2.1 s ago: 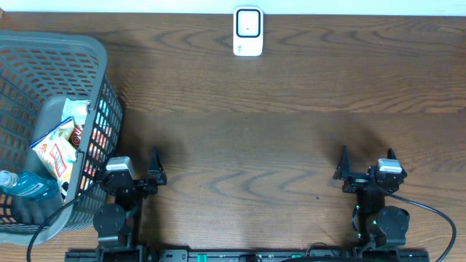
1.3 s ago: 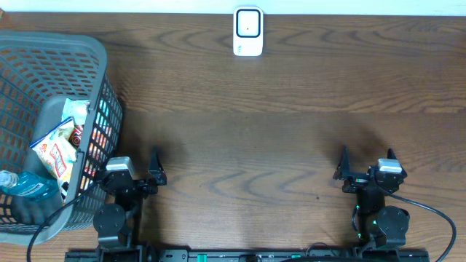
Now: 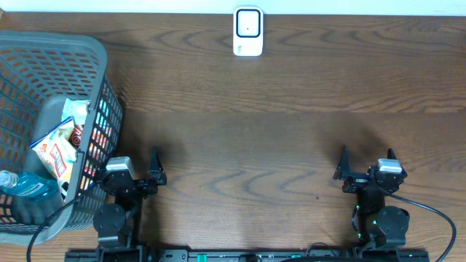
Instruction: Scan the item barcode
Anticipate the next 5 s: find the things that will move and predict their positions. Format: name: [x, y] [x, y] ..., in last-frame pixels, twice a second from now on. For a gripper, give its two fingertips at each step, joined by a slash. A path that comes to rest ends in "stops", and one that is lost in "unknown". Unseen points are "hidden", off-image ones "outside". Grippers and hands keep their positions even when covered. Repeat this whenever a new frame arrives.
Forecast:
robot's left gripper: [118, 152]/[154, 148] [121, 150]/[158, 148] [139, 139]/[176, 150] [133, 124]/[173, 138] [118, 61]/[165, 81] [121, 63]/[164, 78] outside/[24, 72] [0, 163]/[2, 118] [17, 202]/[3, 160] [21, 212]/[9, 178] [24, 205]/[18, 186]

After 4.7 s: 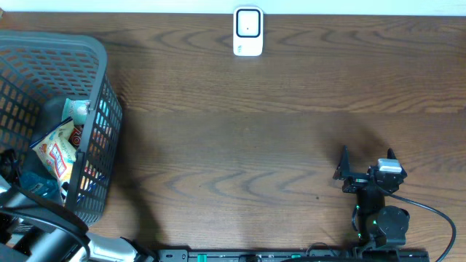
blue mouthwash bottle: [29, 186] [33, 188] [37, 190] [42, 186] [32, 163] [13, 122] [71, 81] [186, 88] [232, 125] [240, 131] [240, 126]
robot's left gripper: [25, 212]/[15, 180] [24, 204]/[20, 190] [29, 207]/[26, 195] [36, 202]/[35, 189] [38, 185]/[38, 172] outside [47, 82]/[43, 65] [178, 96]/[188, 85] [228, 124]/[241, 125] [238, 111]/[250, 115] [239, 110]/[250, 116]

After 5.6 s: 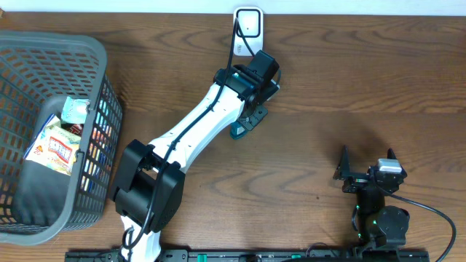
yellow snack bag: [61, 150] [61, 150] [61, 150] [61, 150] [61, 150] [61, 150] [54, 138] [38, 125] [72, 80] [118, 76] [164, 105]
robot's left gripper: [238, 110]/[250, 120] [231, 94]/[257, 116] [135, 46]/[185, 60] [1, 124]/[26, 82] [48, 152]/[61, 118] [65, 163]/[78, 134] [65, 152]/[66, 151] [0, 113]/[0, 110] [51, 26]/[52, 26] [139, 70]/[140, 69] [177, 106]/[179, 106]

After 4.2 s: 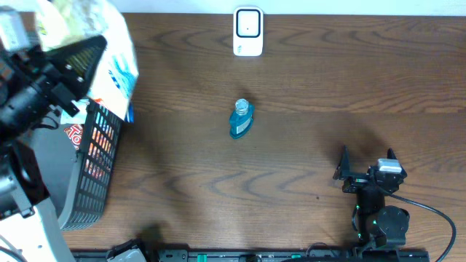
yellow snack bag: [91, 58] [137, 87] [182, 116] [199, 127] [209, 132] stops
red candy bar: [83, 143] [83, 143] [83, 143] [83, 143] [83, 143] [83, 143] [83, 143] [83, 143] [83, 143] [83, 143] [66, 120]
robot's left gripper: [105, 42]/[107, 42] [148, 98]/[150, 97] [185, 111]/[186, 110] [197, 126]/[199, 125] [196, 133]/[208, 126] [173, 102]/[209, 87] [40, 95]/[78, 59] [29, 145]/[56, 109] [62, 158]/[86, 131] [90, 154]/[93, 151] [73, 163]/[73, 162]

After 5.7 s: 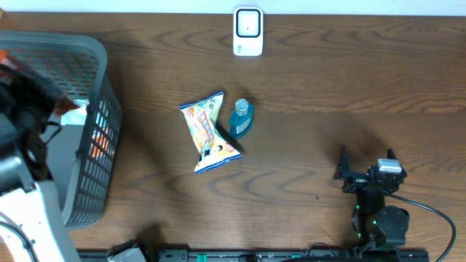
red candy bar: [35, 82] [178, 80] [263, 119] [272, 143] stops
mint green wipes packet: [83, 113] [83, 113] [83, 113] [83, 113] [83, 113] hidden hidden [83, 113] [83, 113] [83, 113] [75, 104]
robot's left gripper: [47, 82]/[47, 80] [196, 71]/[197, 70] [281, 130]/[282, 130] [268, 143]/[269, 143] [264, 131]/[291, 137] [157, 70]/[205, 68] [21, 132]/[43, 86] [53, 135]/[60, 96] [75, 137]/[80, 104] [79, 131]/[85, 99] [84, 133]/[95, 110]

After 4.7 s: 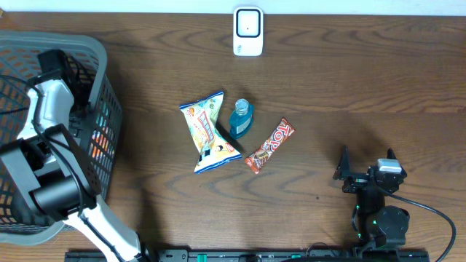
red candy bar: [270, 146] [270, 146] [270, 146] [270, 146] [270, 146] [270, 146] [270, 146] hidden hidden [261, 137] hidden
mint green wipes packet: [83, 113] [70, 98] [57, 84] [44, 69] [207, 58] [301, 111] [300, 140] [291, 135] [282, 130] [286, 140] [284, 140]
robot's left gripper: [83, 134]/[90, 103] [86, 129]/[92, 119] [41, 133]/[44, 125] [57, 79]/[60, 70] [211, 68]/[219, 64] [300, 119]/[309, 118] [297, 147]/[305, 148] [280, 139]/[288, 141] [273, 132]/[281, 134] [279, 141]/[296, 147] [272, 112]/[302, 127]

